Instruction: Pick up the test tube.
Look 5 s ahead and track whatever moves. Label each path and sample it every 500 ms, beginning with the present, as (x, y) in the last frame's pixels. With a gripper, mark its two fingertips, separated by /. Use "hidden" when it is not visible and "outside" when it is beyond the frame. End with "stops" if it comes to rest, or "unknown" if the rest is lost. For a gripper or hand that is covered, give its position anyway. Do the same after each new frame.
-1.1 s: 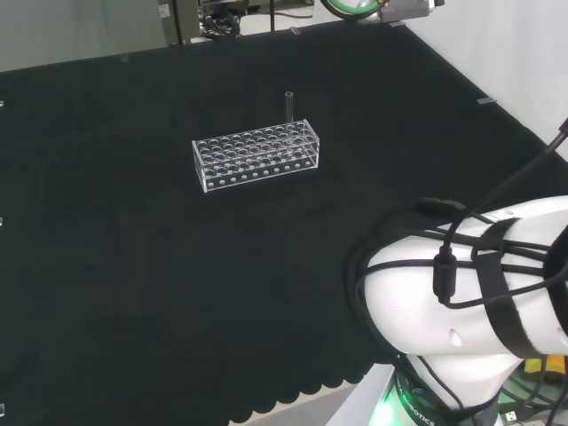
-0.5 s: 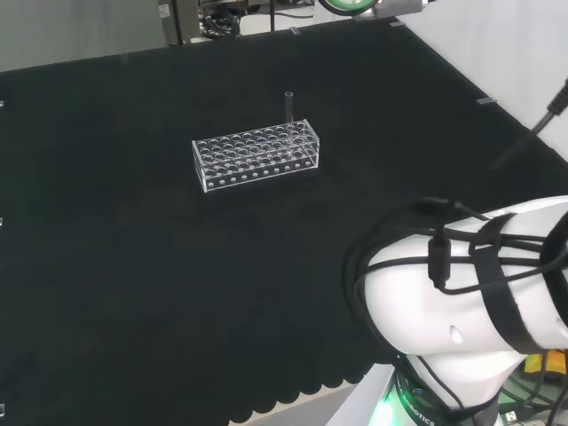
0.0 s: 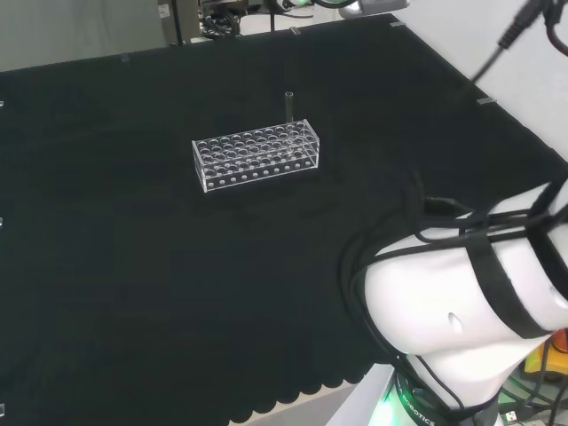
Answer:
white robot gripper: (269, 11)/(266, 3) (266, 22)/(263, 13) (269, 37)/(265, 27) (273, 52)/(269, 42) (278, 67)/(273, 57) (277, 88)/(275, 76) (282, 103)/(280, 91) (290, 115)/(287, 102) (289, 115)/(287, 102) (285, 113)/(284, 101) (285, 112)/(284, 102)

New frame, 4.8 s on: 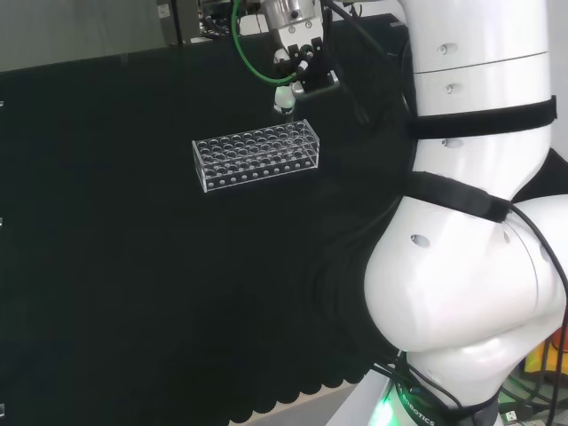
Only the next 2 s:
clear glass test tube: (289, 121) (288, 122) (288, 119) (294, 103) (300, 86)
white robot gripper: (284, 114)/(283, 102) (286, 110)/(285, 103) (287, 106)/(285, 101) (292, 89)/(290, 84) (297, 72)/(295, 67)

